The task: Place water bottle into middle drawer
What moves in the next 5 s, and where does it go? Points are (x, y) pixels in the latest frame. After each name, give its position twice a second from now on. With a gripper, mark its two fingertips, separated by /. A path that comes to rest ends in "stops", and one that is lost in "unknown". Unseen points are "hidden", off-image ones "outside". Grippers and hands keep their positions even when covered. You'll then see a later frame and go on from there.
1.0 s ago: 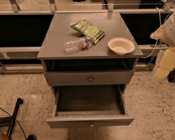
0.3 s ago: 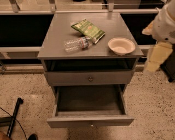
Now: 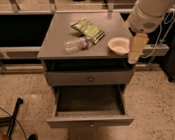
clear plastic water bottle: (79, 44) (79, 44) (79, 44) (79, 44) (79, 46) (81, 47) (88, 49) (97, 54) (104, 65) (98, 82) (94, 93)
robot gripper: (132, 63)/(123, 25) (110, 52)/(100, 22) (94, 51)/(85, 26) (88, 54)/(80, 32) (81, 55)/(75, 39) (80, 54)/(77, 43) (86, 55)/(84, 43) (93, 61)/(93, 48) (99, 72)/(99, 59) (94, 89)/(95, 76) (91, 98)/(92, 87)

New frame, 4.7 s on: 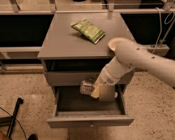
clear plastic water bottle: (97, 91) (92, 93) (88, 93) (85, 91) (87, 99) (88, 104) (88, 104) (89, 103) (92, 103) (95, 104) (96, 105)
robot gripper: (94, 97)/(95, 85) (89, 99)/(90, 89) (85, 98)/(86, 88) (82, 96)/(83, 87) (84, 104)/(86, 94) (86, 109)/(87, 99) (85, 109)/(87, 99) (86, 108)/(87, 98) (89, 108)/(91, 99) (92, 109)/(94, 99) (93, 111)/(96, 96)

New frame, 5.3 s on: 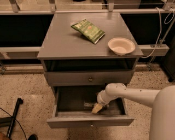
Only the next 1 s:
robot gripper: (93, 113)/(96, 94) (94, 113)/(97, 94) (100, 116)/(104, 91)

